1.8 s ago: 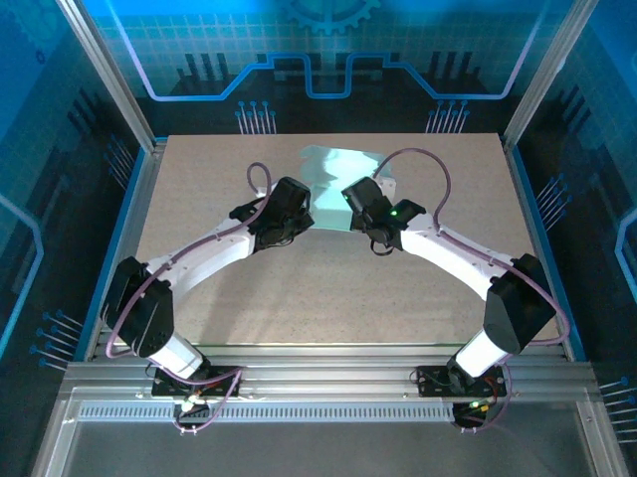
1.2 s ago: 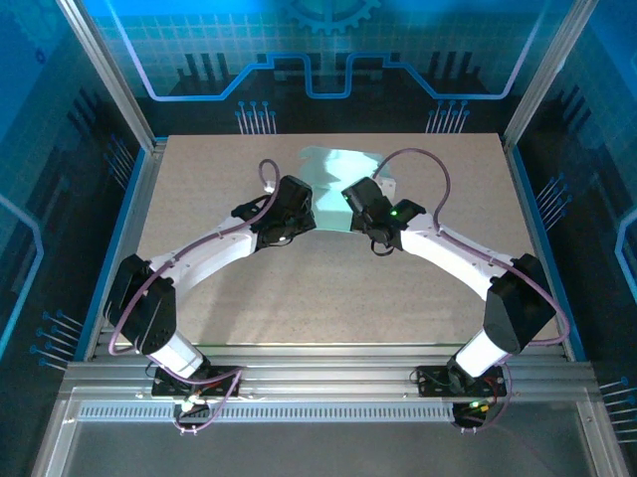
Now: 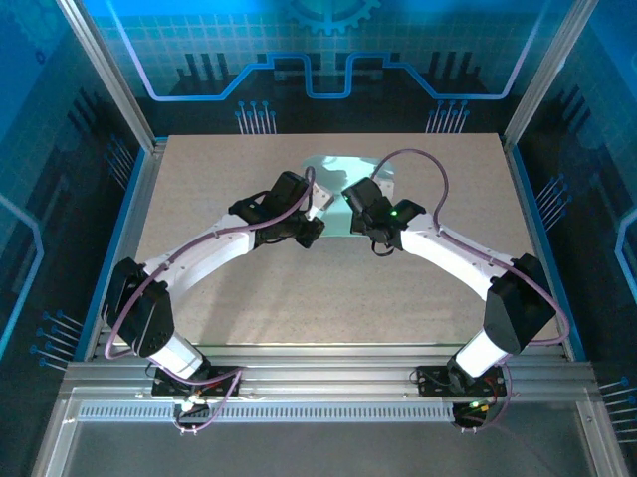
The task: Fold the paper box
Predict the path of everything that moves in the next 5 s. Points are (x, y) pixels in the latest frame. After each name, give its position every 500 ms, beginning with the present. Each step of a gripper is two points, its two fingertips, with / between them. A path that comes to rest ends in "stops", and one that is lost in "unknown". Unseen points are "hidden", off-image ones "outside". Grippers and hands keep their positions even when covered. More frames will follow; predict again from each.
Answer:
mint green paper box: (344, 198) (348, 190) (375, 189) (374, 187) (371, 188) (370, 188) (369, 188) (368, 188) (355, 189) (347, 190) (339, 190)
robot's left gripper: (317, 227)/(319, 229) (287, 205)/(313, 214) (243, 208)/(270, 203) (287, 204)/(297, 195) (309, 202)/(309, 200) (322, 206)/(321, 205) (326, 215)/(328, 215) (323, 218)/(327, 218) (319, 218)/(323, 218) (316, 221)/(320, 220) (313, 221)/(318, 220)
robot's right gripper: (371, 218)/(371, 218) (379, 214)/(379, 214) (400, 218)/(401, 218) (394, 210)/(394, 210) (387, 215)/(387, 215) (387, 214)/(387, 214) (389, 212)/(389, 212) (389, 210)/(389, 210) (384, 212)/(384, 212) (377, 210)/(378, 210) (374, 210)/(374, 210)

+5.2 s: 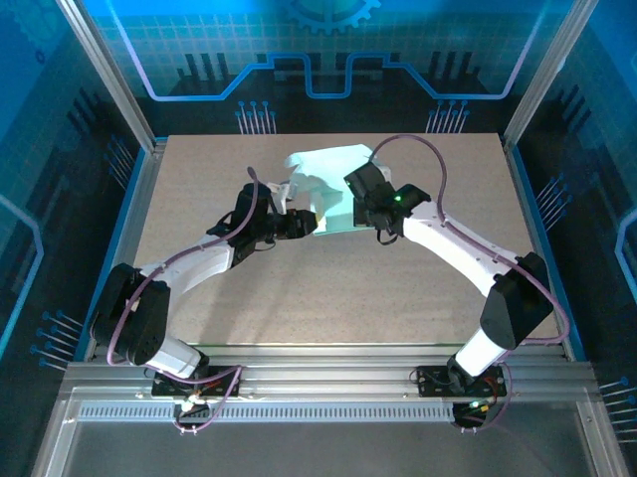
mint green paper box: (336, 190) (331, 189) (332, 187) (324, 189) (321, 191) (318, 193) (314, 195) (310, 198) (303, 200) (303, 210) (301, 215)
robot's left gripper: (311, 221)/(318, 220) (307, 221)/(315, 220) (307, 219)/(313, 219) (302, 219)/(305, 219) (298, 218)/(305, 218) (298, 218)/(300, 218) (292, 218)/(297, 217) (292, 219)/(293, 219) (287, 219)/(288, 219) (280, 235)/(280, 235) (275, 238)/(276, 238)
robot's right gripper: (372, 210)/(372, 210) (368, 207)/(368, 207) (369, 209)/(369, 209) (362, 209)/(362, 209) (359, 207)/(359, 207) (357, 206)/(357, 206) (350, 207)/(350, 207) (346, 208)/(346, 208) (341, 209)/(341, 209) (337, 228)/(337, 228) (330, 239)/(330, 239)

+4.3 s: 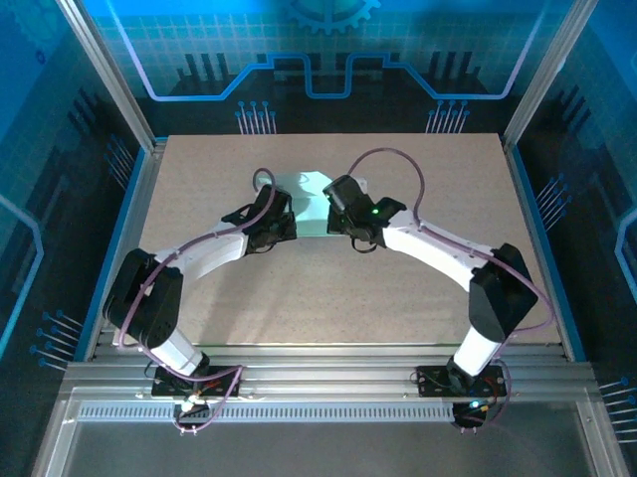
mint green paper box: (304, 206) (302, 216) (301, 214) (304, 214) (307, 215) stops
robot's left gripper: (285, 226)/(285, 226) (277, 240)/(277, 240) (272, 238)/(272, 238) (266, 236)/(279, 238) (241, 233)/(274, 232) (265, 238)/(279, 232) (277, 235)/(279, 234) (279, 233)/(282, 232) (273, 237)/(280, 235) (271, 239)/(278, 237) (277, 246)/(282, 244)
robot's right gripper: (343, 217)/(343, 217) (331, 236)/(332, 237) (326, 241)/(327, 241) (328, 247)/(329, 247) (334, 243)/(334, 243) (335, 243)/(335, 243) (335, 244)/(335, 244) (336, 244)/(336, 244) (336, 239)/(343, 241) (338, 236)/(348, 238) (332, 239)/(342, 241)

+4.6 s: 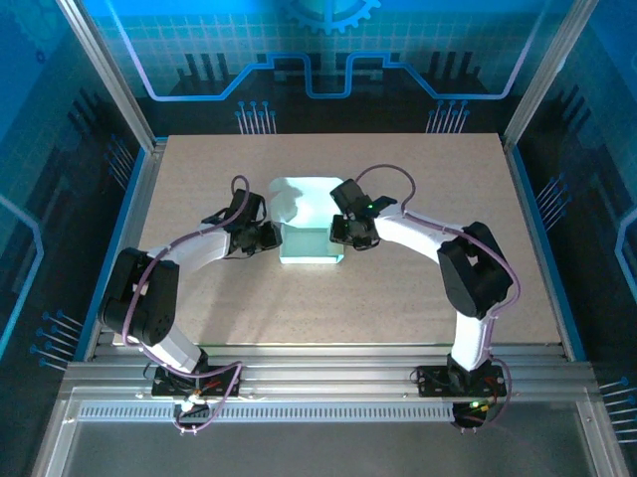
robot's left gripper: (271, 241)/(277, 240) (277, 246)/(282, 244) (278, 246)/(283, 245) (279, 247)/(283, 245) (279, 247)/(284, 245) (280, 247)/(284, 245) (280, 247)/(284, 245) (277, 246)/(286, 242) (256, 227)/(279, 224) (247, 185)/(278, 193) (253, 193)/(279, 203)
robot's right gripper: (337, 236)/(347, 238) (330, 239)/(341, 240) (329, 239)/(337, 240) (333, 239)/(336, 239) (334, 237)/(335, 236) (335, 237)/(336, 236) (328, 236)/(340, 232) (334, 232)/(350, 229) (339, 212)/(358, 206) (335, 188)/(350, 176) (333, 194)/(343, 184)

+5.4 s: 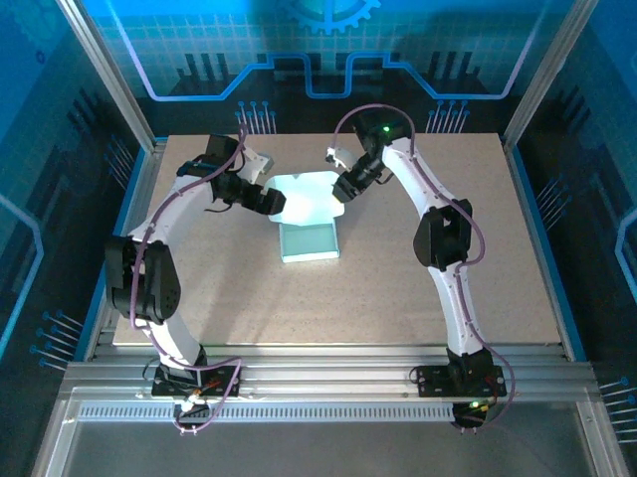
mint green paper box: (307, 214) (306, 215) (306, 214) (306, 215) (307, 216) (308, 216) (309, 213) (310, 211) (311, 213) (317, 220) (315, 223)
robot's left gripper: (257, 195)/(281, 204) (258, 195)/(282, 204) (258, 195)/(282, 204) (257, 191)/(280, 200) (264, 195)/(277, 199) (267, 202)/(276, 205) (271, 208)/(273, 209) (275, 202)/(275, 202) (279, 205)/(279, 205) (287, 210)/(287, 210) (288, 206)/(288, 206)
robot's right gripper: (336, 200)/(342, 193) (338, 195)/(340, 193) (336, 195)/(339, 192) (336, 193)/(336, 193) (335, 194)/(335, 194) (335, 194)/(335, 194) (335, 194)/(336, 194) (337, 189)/(338, 189) (338, 193)/(339, 193) (344, 203)/(344, 203) (342, 213)/(343, 212)

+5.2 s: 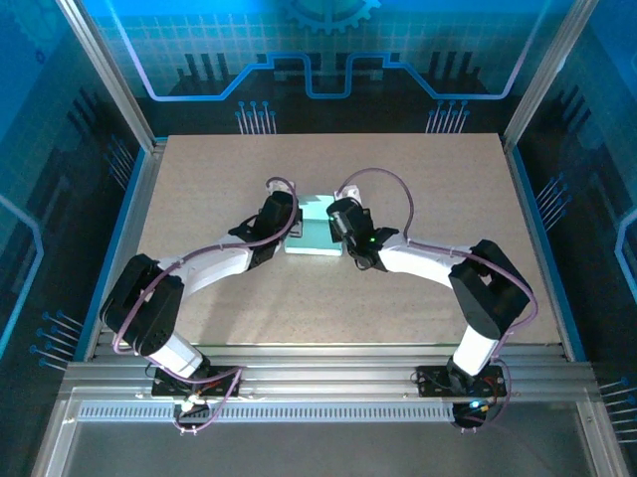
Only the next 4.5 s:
mint green paper box: (315, 225) (324, 223) (329, 224) (330, 229) (330, 233) (331, 234) (331, 232) (335, 233) (339, 235) (339, 235)
robot's left gripper: (290, 211)/(290, 211) (299, 209)/(299, 209) (303, 214)/(303, 214) (307, 218)/(307, 218) (307, 226)/(307, 226) (306, 234)/(306, 234) (305, 241)/(305, 241) (307, 242)/(307, 242) stops
robot's right gripper: (345, 214)/(345, 214) (353, 209)/(354, 209) (356, 212)/(356, 212) (358, 220)/(359, 220) (358, 224)/(359, 224) (357, 232)/(358, 232) (353, 240)/(354, 240) (335, 245)/(358, 242) (341, 260)/(375, 253) (380, 237)/(415, 236)

